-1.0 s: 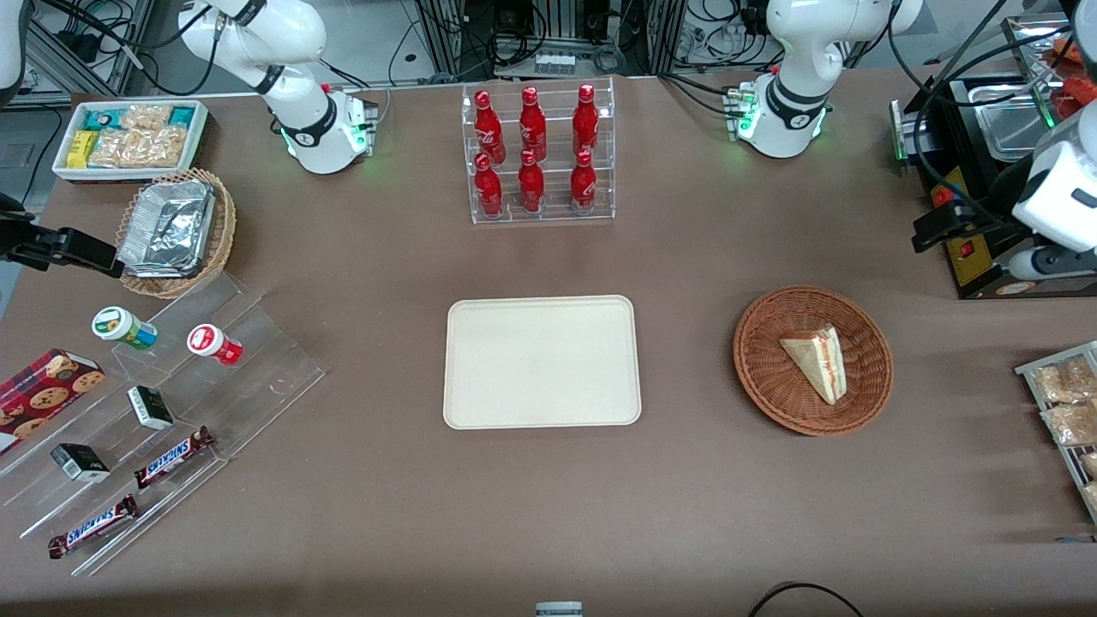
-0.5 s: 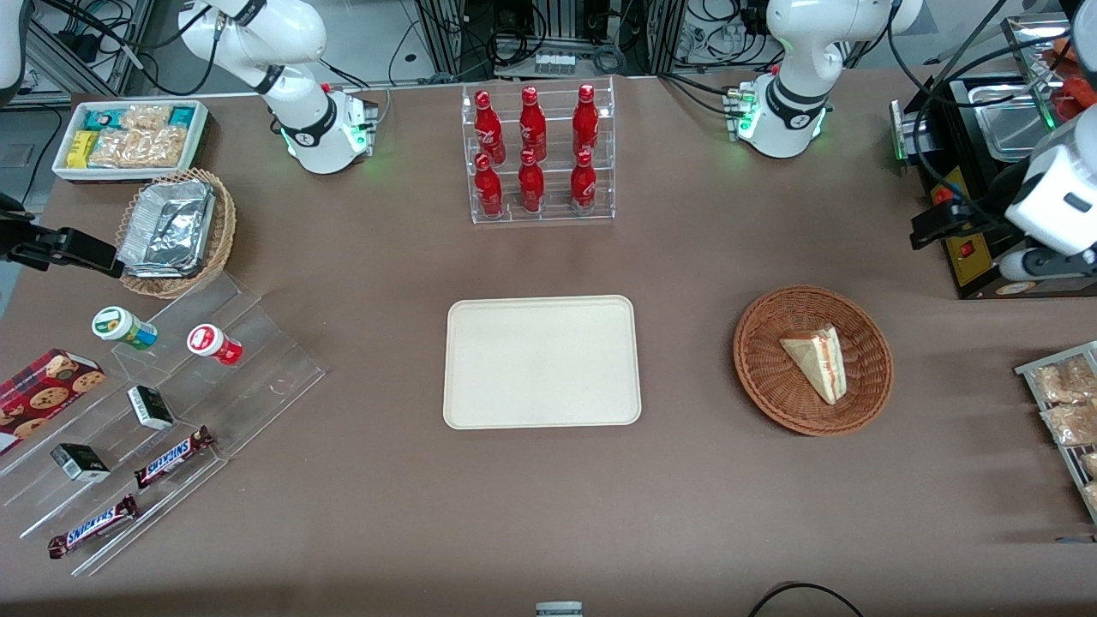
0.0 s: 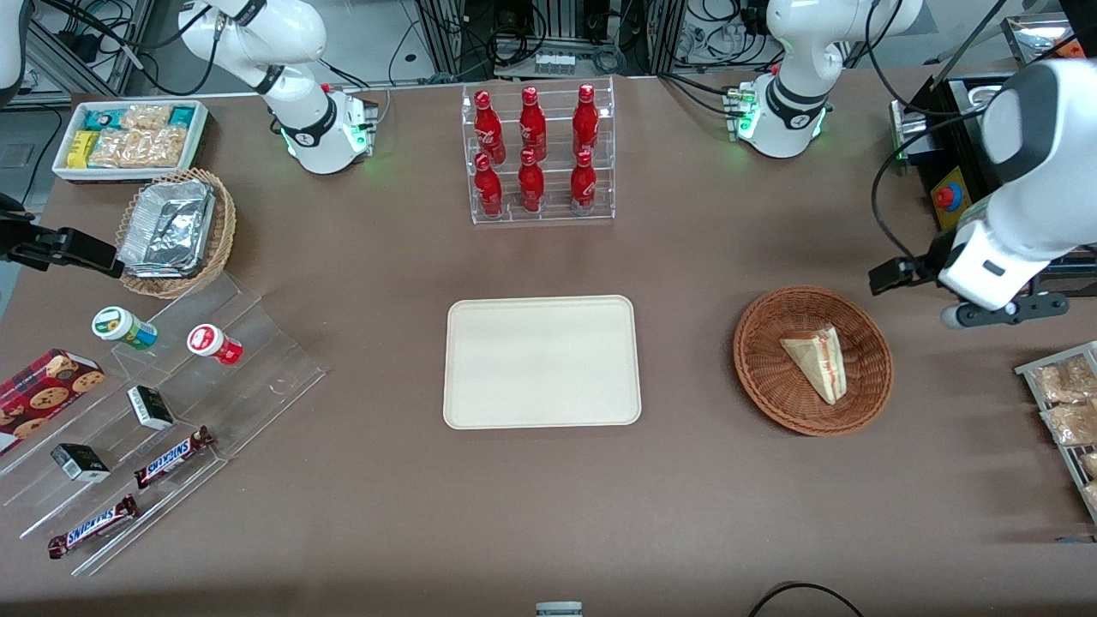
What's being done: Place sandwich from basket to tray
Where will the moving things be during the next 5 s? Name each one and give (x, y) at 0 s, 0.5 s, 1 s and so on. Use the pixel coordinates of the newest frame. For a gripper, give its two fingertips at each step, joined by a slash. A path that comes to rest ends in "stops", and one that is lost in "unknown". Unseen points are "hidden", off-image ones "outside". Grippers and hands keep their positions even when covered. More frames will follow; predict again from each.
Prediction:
triangular sandwich: (818, 362) (818, 362) (818, 362) (818, 362) (819, 361) (824, 359) (781, 354) (708, 348) (610, 358) (588, 360) (584, 364)
gripper: (875, 291)/(934, 282) (853, 326)/(901, 305) (818, 340)/(861, 320) (809, 348)/(850, 329) (802, 356)/(836, 340) (815, 347)/(829, 341) (801, 333)/(810, 330) (699, 318)/(709, 317) (609, 332)/(618, 332) (588, 339)/(596, 340) (582, 347)/(590, 348)

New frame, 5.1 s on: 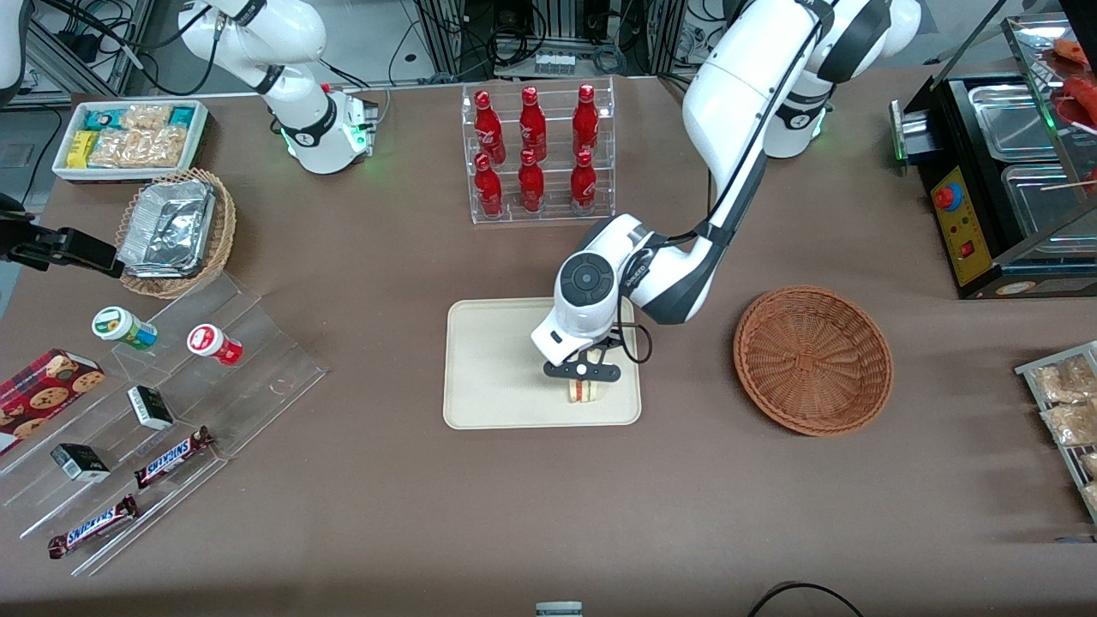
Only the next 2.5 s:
gripper: (582, 348)/(590, 349) (566, 348)/(603, 350) (563, 344)/(611, 347) (631, 356)/(686, 351) (739, 357)/(798, 354) (833, 296)/(899, 292)

